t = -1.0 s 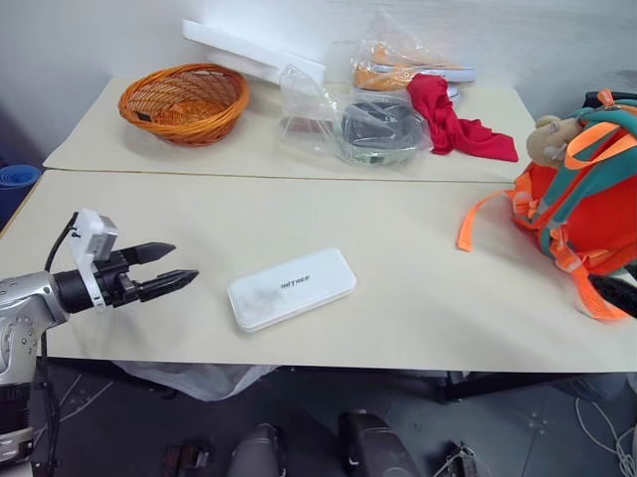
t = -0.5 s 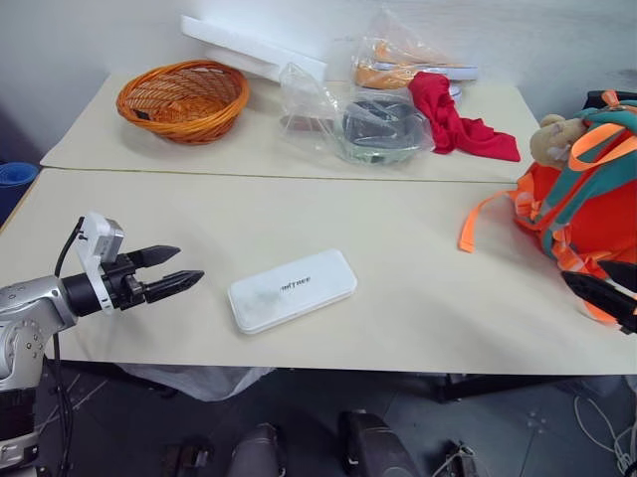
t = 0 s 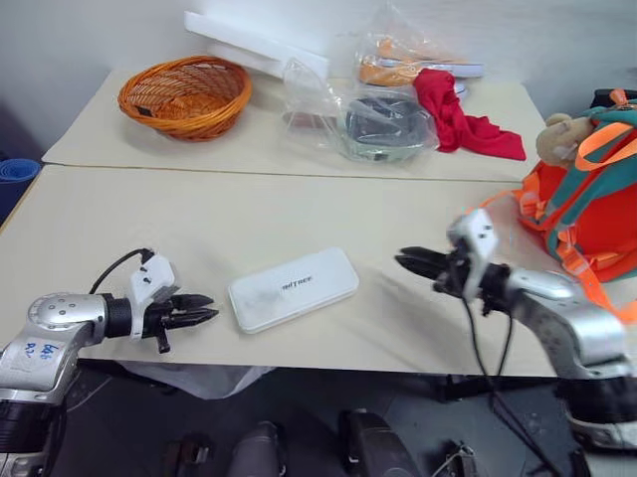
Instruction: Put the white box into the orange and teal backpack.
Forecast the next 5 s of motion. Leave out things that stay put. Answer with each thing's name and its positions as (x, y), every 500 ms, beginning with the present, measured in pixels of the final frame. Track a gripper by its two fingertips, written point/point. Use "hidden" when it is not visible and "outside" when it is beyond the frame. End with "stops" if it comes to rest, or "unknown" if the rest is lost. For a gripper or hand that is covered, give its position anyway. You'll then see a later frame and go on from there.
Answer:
white box: (293, 289) (300, 284) (312, 276) (314, 274) (317, 271) (323, 285) (335, 215) (335, 187) (332, 174) (337, 172) (339, 145)
orange and teal backpack: (593, 194) (593, 194) (593, 194) (593, 194) (593, 194) (593, 194) (593, 194) (584, 186) (558, 201) (519, 229) (500, 249)
beige plush hamster keychain: (553, 141) (553, 141) (553, 141) (553, 141) (553, 141) (553, 141) (553, 141) (540, 131) (510, 159) (464, 208) (424, 242)
left gripper: (214, 300)/(219, 312) (238, 285)/(239, 290) (257, 265)/(259, 268) (273, 268)/(278, 268) (290, 271)/(298, 267) (291, 279)/(299, 275) (293, 220)/(300, 213) (286, 201)/(293, 191) (282, 191)/(289, 181) (285, 188)/(292, 178) (285, 165)/(292, 155)
right gripper: (394, 257)/(400, 249) (365, 271)/(368, 268) (373, 283)/(375, 280) (375, 279)/(377, 275) (376, 275)/(378, 271) (453, 260)/(478, 252) (525, 207)/(562, 202) (515, 182)/(541, 173) (503, 207)/(519, 199) (480, 259)/(491, 252) (473, 300)/(480, 292)

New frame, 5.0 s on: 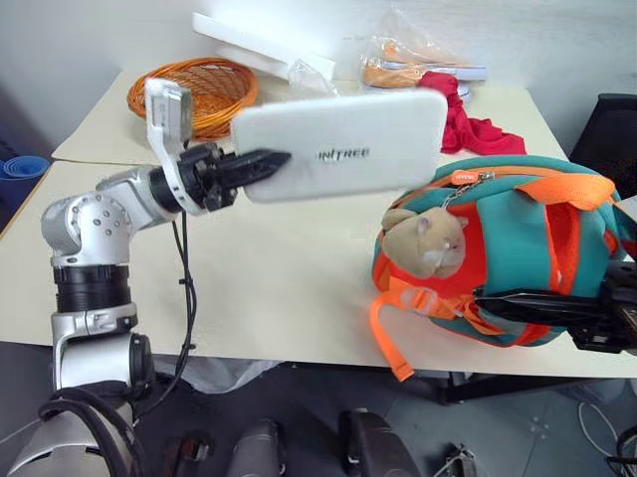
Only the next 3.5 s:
white box: (339, 145) (355, 219) (447, 236) hidden hidden hidden hidden hidden
beige plush hamster keychain: (424, 242) (421, 255) (415, 246) (425, 232) (438, 224) (372, 187) (345, 286) (353, 268)
left gripper: (285, 165)/(292, 155) (317, 208)/(320, 225) (419, 219)/(414, 243) (439, 212)/(438, 242) (436, 210)/(440, 247) (362, 168)/(361, 189) (331, 272)/(329, 283) (290, 219)/(291, 245)
right gripper: (473, 300)/(480, 292) (471, 287)/(478, 279) (442, 268)/(450, 260) (444, 261)/(451, 254) (448, 263)/(456, 256) (494, 278)/(501, 271) (516, 287)/(524, 279) (579, 291)/(598, 270)

